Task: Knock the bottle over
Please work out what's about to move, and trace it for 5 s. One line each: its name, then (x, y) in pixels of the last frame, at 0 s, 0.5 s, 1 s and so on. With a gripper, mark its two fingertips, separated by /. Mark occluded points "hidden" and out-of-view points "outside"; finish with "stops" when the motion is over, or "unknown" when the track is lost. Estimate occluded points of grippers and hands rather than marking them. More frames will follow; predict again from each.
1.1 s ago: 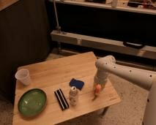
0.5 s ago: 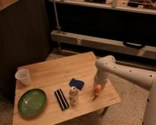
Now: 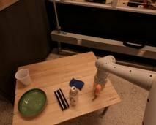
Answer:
clear plastic bottle: (74, 96) (74, 96) (74, 96) (74, 96) (74, 96) (74, 96) (74, 96) (74, 96) (74, 96) (73, 95) (72, 92)
robot's right gripper: (101, 90)/(92, 88) (101, 90)/(92, 88) (101, 90)/(92, 88) (101, 90)/(91, 88) (99, 93)/(91, 93) (94, 105)/(93, 105) (89, 104)/(88, 104) (84, 104)/(83, 104) (78, 98)/(77, 99) (73, 89)/(72, 89) (71, 80)/(70, 80)

